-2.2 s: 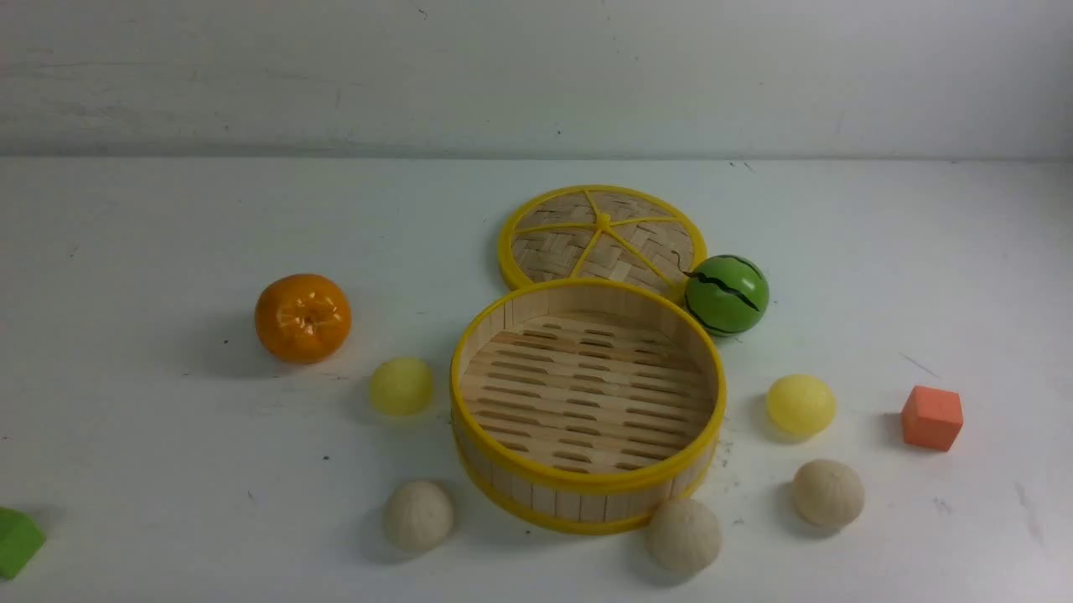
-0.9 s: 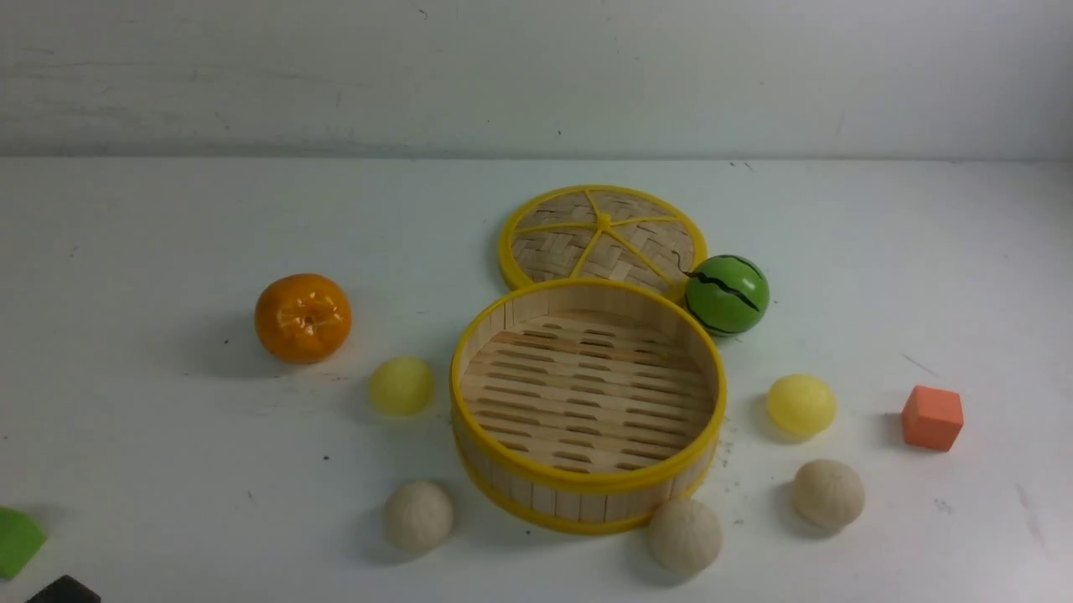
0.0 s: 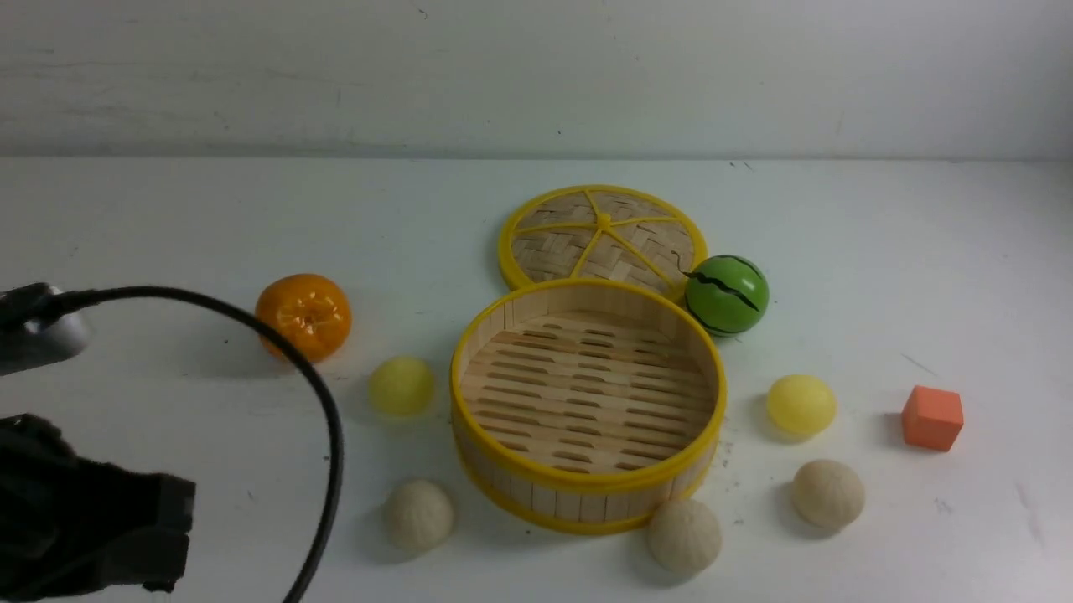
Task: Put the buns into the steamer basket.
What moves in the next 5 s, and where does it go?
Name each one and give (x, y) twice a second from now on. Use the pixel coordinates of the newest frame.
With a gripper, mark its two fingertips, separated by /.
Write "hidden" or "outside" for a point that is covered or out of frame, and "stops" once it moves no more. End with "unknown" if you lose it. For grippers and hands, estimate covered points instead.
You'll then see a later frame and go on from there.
white bun: (419, 516) (419, 516) (419, 516) (419, 516) (420, 520) (419, 474) (460, 435) (530, 424) stops
robot's left gripper: (180, 551)/(180, 551) (389, 508)/(389, 508) (446, 526)/(446, 526) (426, 481)/(449, 489) (431, 489)/(461, 501) (428, 495)/(428, 495) (550, 357)/(550, 357) (530, 381)/(574, 400) (391, 340)/(431, 348) (400, 355)/(433, 362) (397, 363)/(430, 372)

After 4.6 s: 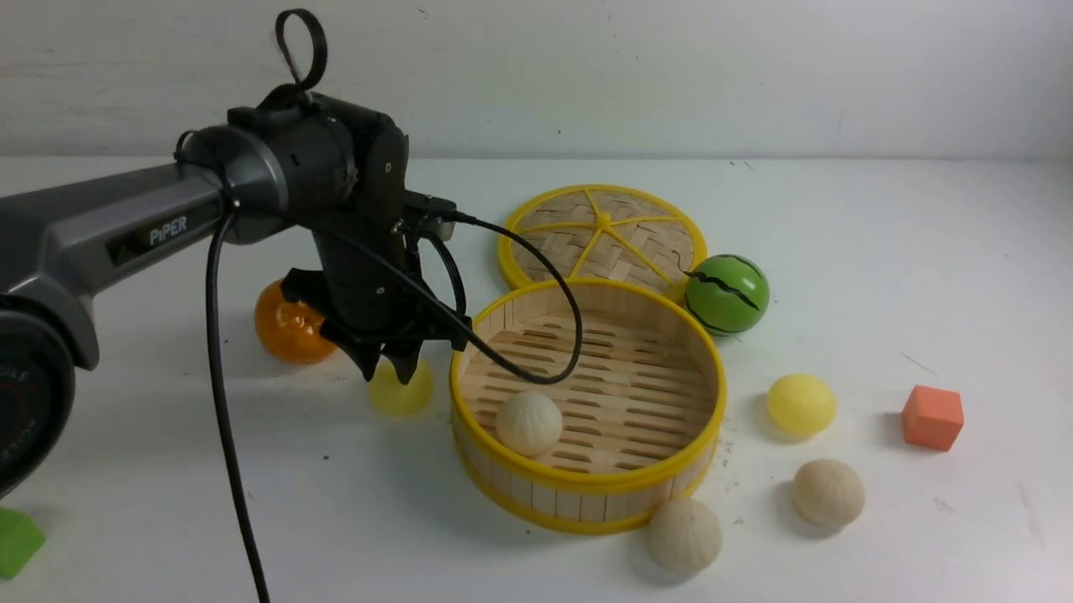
yellow bun: (401, 387) (401, 387) (402, 387) (399, 391) (399, 390) (400, 389) (448, 357) (519, 329) (518, 357) stops
robot's left gripper: (394, 360)/(427, 368) (395, 363)/(427, 371) (407, 348)/(439, 356) (403, 362)/(430, 369) (393, 356)/(429, 364) (402, 364)/(436, 372) (406, 350)/(406, 350) (550, 322)/(550, 322) (510, 307)/(554, 323) (444, 213)/(445, 213) (347, 481)/(347, 481)

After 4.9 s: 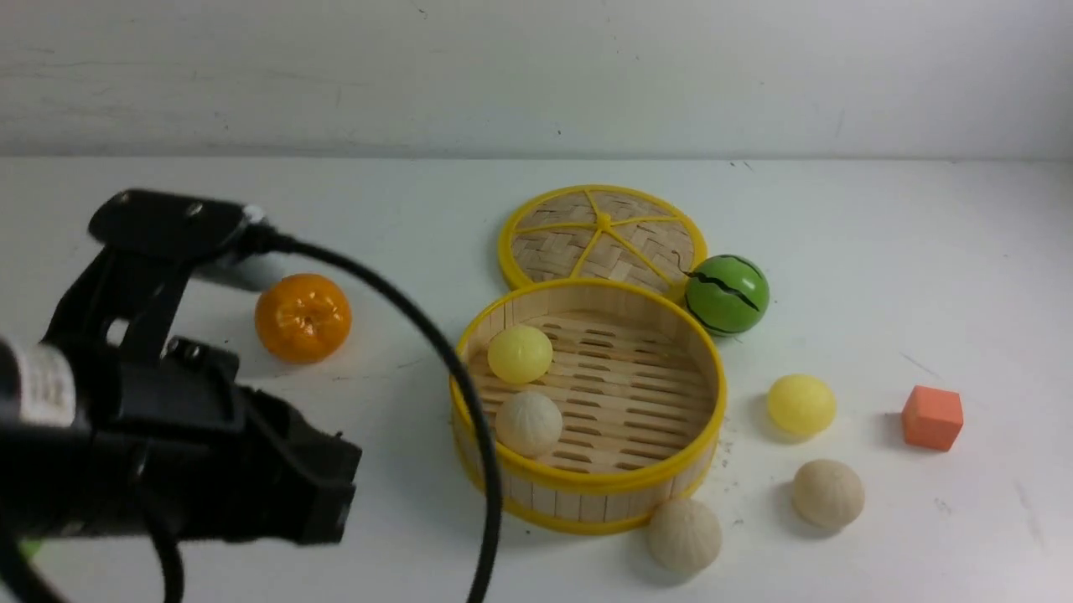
white bun: (684, 536) (684, 536) (684, 536) (684, 536) (684, 536) (684, 539) (692, 537) (695, 465) (626, 424) (610, 422) (607, 419)
robot's left gripper: (360, 450)/(360, 451) (264, 566)/(264, 566) (249, 578)/(249, 578) (250, 580)/(250, 580) (250, 582)/(250, 582) (250, 582)/(251, 582) (249, 582)/(251, 583) stops
robot's right gripper: outside outside (1050, 584)/outside (784, 535)/(820, 527) (664, 533)/(696, 521) (665, 527)/(696, 517) (679, 537)/(692, 533) (703, 458)/(706, 457) (610, 409)/(617, 407) (609, 366)/(680, 345) (832, 455)/(872, 451)

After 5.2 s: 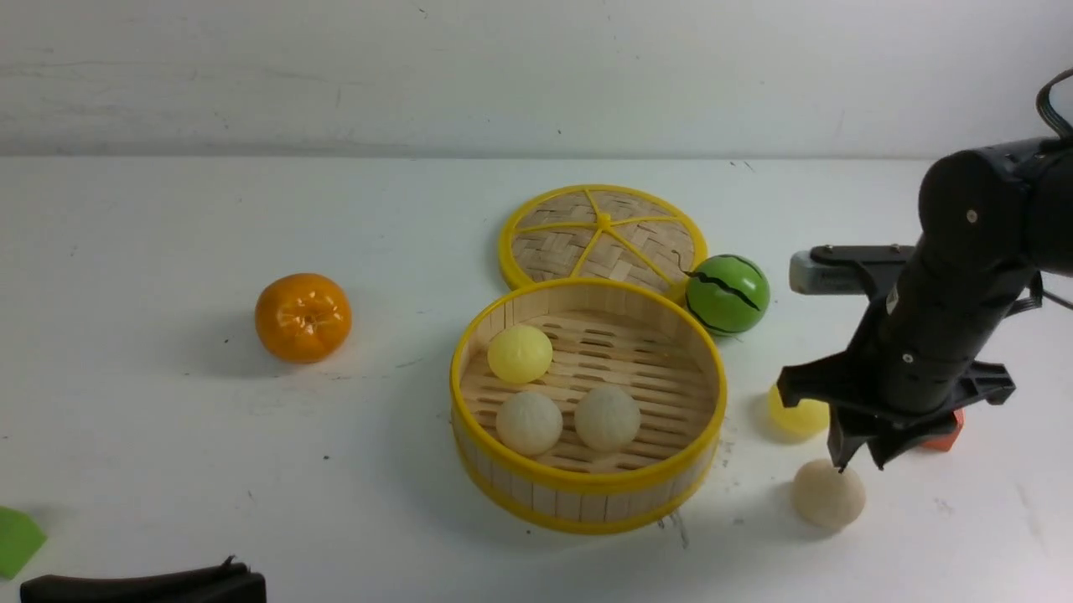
white bun: (827, 494) (825, 495) (812, 437) (714, 397) (667, 389) stops
robot's right gripper: (829, 457)/(867, 456) (807, 480)/(842, 479) (830, 447)/(833, 447) (670, 356)/(674, 356) (647, 356)/(702, 351) (804, 360)/(854, 357) (789, 390)/(830, 390) (789, 403)/(819, 403) (787, 390)/(819, 390) (783, 398)/(810, 398) (799, 390)/(801, 390)

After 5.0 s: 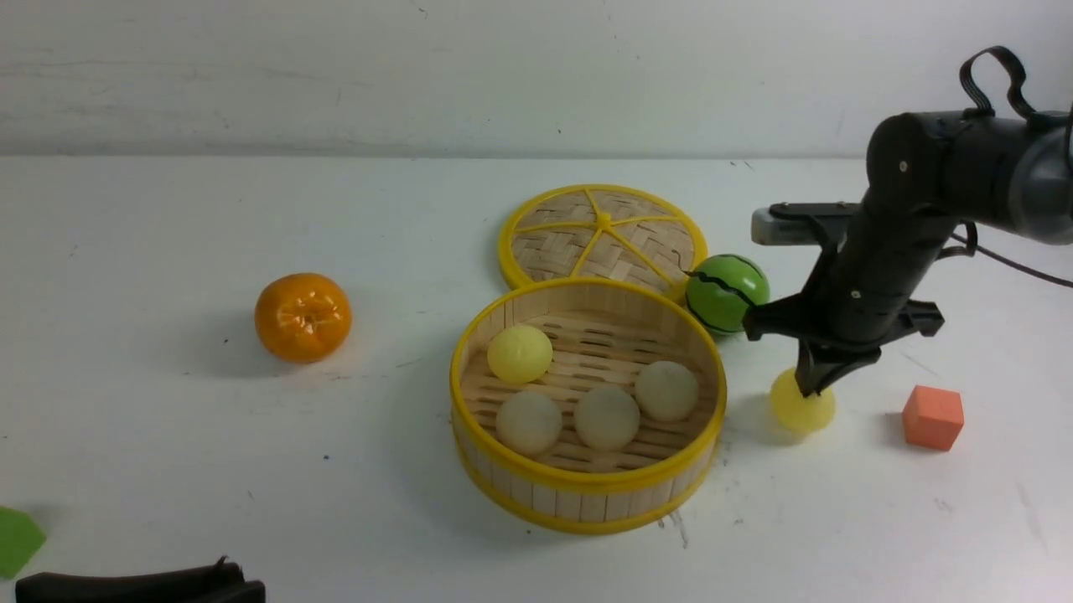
yellow bun: (803, 400) (627, 308) (607, 350) (599, 367) stops
robot's left gripper: (241, 580)/(259, 594) (246, 582)/(264, 595) (247, 581)/(264, 595) (246, 582)/(265, 595) (245, 581)/(266, 596) (245, 581)/(267, 598) (246, 590)/outside (245, 593)/outside (223, 564)/(251, 582) (21, 600)/(21, 600) outside
robot's right gripper: (799, 390)/(801, 390) (638, 291)/(640, 291) (579, 350)/(624, 346) (743, 219)/(765, 218) (894, 221)/(894, 221) outside outside outside stops

